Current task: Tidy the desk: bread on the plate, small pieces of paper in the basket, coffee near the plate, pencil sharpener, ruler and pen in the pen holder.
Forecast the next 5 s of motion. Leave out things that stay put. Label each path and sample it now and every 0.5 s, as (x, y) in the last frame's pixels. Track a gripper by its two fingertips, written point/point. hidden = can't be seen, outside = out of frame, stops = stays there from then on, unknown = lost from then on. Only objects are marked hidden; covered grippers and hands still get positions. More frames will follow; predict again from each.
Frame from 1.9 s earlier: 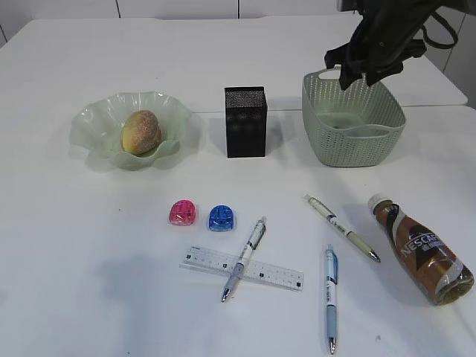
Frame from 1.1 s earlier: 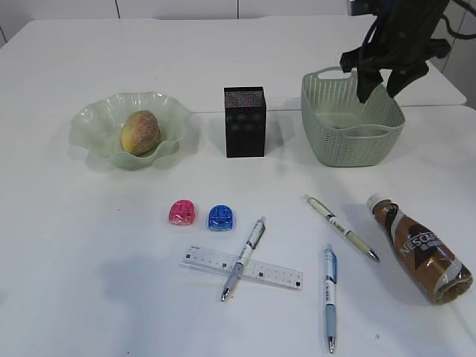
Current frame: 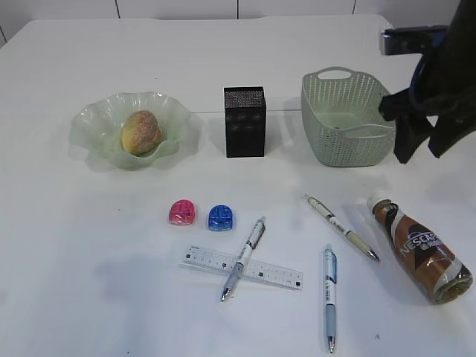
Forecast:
robot's right gripper: (401, 158)/(433, 152) (430, 175)/(465, 169) (449, 219)/outside (450, 236)/outside (449, 257)/outside (452, 259)/outside (441, 265)/outside (427, 277)/(467, 263) (423, 285)/(461, 270) (419, 288)/(456, 273) (415, 293)/(452, 279)

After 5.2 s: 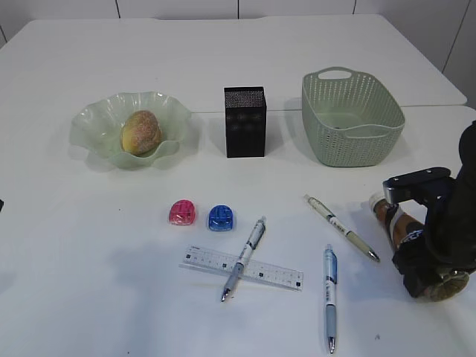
brown Nescafe coffee bottle: (419, 248) (422, 234) (424, 219) (423, 204) (409, 191) (378, 155) (342, 112) (317, 80) (303, 61) (290, 41) (287, 31)
robot's left gripper: outside outside outside outside outside outside/(14, 193) (17, 146)/(44, 144) (75, 98)/(100, 94) (143, 84)/(162, 76) (147, 40)/(154, 12) (180, 49)/(193, 9)
robot's right gripper: (415, 293)/(452, 280) (417, 292)/(451, 280) (419, 273)/(453, 261) (418, 251)/(454, 241) (408, 241)/(445, 234) (354, 199)/(384, 193) (324, 168)/(350, 164) (292, 128)/(314, 125) (277, 115)/(294, 112) (267, 100)/(283, 99) (262, 87)/(277, 89)

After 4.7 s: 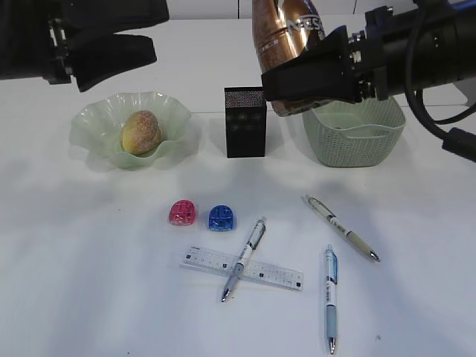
brown Nescafe coffee bottle: (288, 33) (287, 30) (286, 28) (285, 25) (285, 24) (285, 24) (285, 24) (276, 25) (268, 26) stops
robot's left gripper: (151, 54)/(159, 17) (182, 42)/outside (181, 17)/outside (228, 41)/outside outside (252, 4)/outside (258, 5)/outside (267, 4)/outside (268, 5)/outside outside outside
robot's right gripper: (263, 90)/(278, 91) (262, 85)/(276, 87) (260, 84)/(274, 86) (259, 81)/(272, 83) (259, 80)/(272, 83) (259, 80)/(272, 83) (259, 81)/(272, 83) (252, 81)/(265, 83) (245, 85)/(258, 86) stops

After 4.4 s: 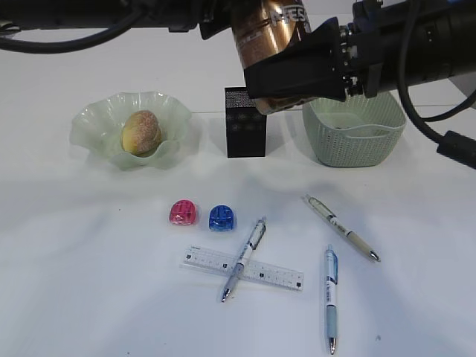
brown Nescafe coffee bottle: (269, 26) (269, 26) (269, 25) (269, 25) (265, 23) (261, 22) (257, 21) (238, 13) (218, 5) (199, 0) (181, 0)
robot's left gripper: outside outside outside outside outside (277, 2)/outside outside outside outside outside outside
robot's right gripper: (245, 85)/(258, 86) (245, 85)/(258, 85) (245, 83)/(258, 84) (245, 83)/(258, 84) (244, 83)/(258, 83) (240, 65)/(257, 70) (241, 62)/(258, 68) (241, 58)/(259, 65) (236, 75)/(256, 76) (236, 113)/(252, 107) (245, 122)/(265, 112)

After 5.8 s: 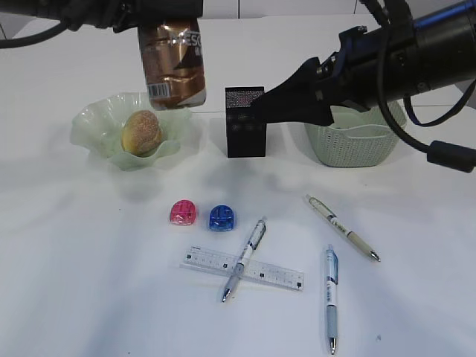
brown Nescafe coffee bottle: (170, 36) (130, 55) (90, 74) (57, 92) (50, 105) (43, 118) (30, 119) (34, 125) (40, 132) (54, 160) (51, 167)
robot's left gripper: (182, 15)/(194, 9) (152, 76)/(167, 77) (92, 84)/(108, 83) (70, 85)/(87, 84) (65, 112)/(83, 110) (55, 113)/(74, 110) (28, 104)/(48, 103) (34, 106)/(56, 107) (42, 113)/(66, 115) (63, 143)/(84, 148) (65, 150)/(85, 157)
robot's right gripper: (254, 114)/(278, 103) (259, 112)/(285, 100) (273, 107)/(301, 94) (279, 98)/(310, 86) (300, 74)/(336, 63) (307, 68)/(343, 57) (303, 89)/(338, 78) (322, 88)/(357, 80) (324, 92)/(358, 83) (319, 96)/(353, 87) (319, 97)/(352, 87)

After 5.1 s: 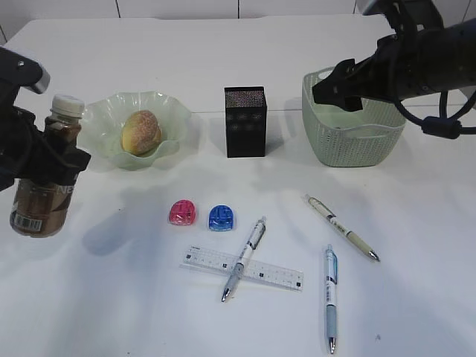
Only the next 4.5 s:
brown Nescafe coffee bottle: (50, 169) (54, 167) (75, 177) (95, 198) (102, 217) (97, 222) (88, 221) (71, 203) (52, 178) (61, 164)
robot's left gripper: (63, 150)/(83, 159) (66, 153)/(86, 161) (86, 154)/(106, 156) (118, 185)/(134, 188) (131, 209)/(141, 215) (126, 196)/(136, 206) (117, 202)/(131, 211) (85, 178)/(104, 184) (51, 160)/(73, 165) (65, 144)/(88, 148)

